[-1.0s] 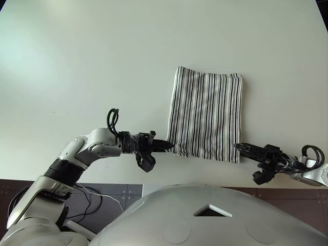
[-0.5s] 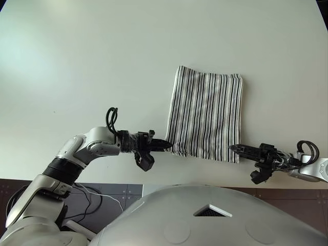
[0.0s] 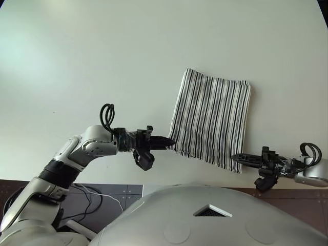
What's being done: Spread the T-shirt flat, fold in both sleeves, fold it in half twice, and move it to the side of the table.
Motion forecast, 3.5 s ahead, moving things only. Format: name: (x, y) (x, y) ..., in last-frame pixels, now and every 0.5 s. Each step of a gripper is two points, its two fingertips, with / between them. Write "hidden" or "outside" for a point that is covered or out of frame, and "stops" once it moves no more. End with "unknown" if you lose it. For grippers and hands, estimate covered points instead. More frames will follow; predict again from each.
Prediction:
striped T-shirt: (211, 121) (206, 129) (206, 107) (205, 108) (238, 91) (281, 89) (327, 105) (327, 105)
left gripper: (176, 142)/(174, 145) (168, 139)/(166, 145) (179, 82)/(177, 81) (174, 39)/(170, 34) (166, 51)/(161, 44) (158, 55)/(152, 47) (150, 50)/(143, 43) (142, 57)/(135, 55)
right gripper: (231, 157)/(233, 159) (232, 145)/(236, 147) (235, 100)/(238, 98) (249, 97)/(252, 92) (257, 90)/(260, 90) (278, 99)/(285, 98) (301, 118)/(317, 110) (259, 80)/(270, 77)

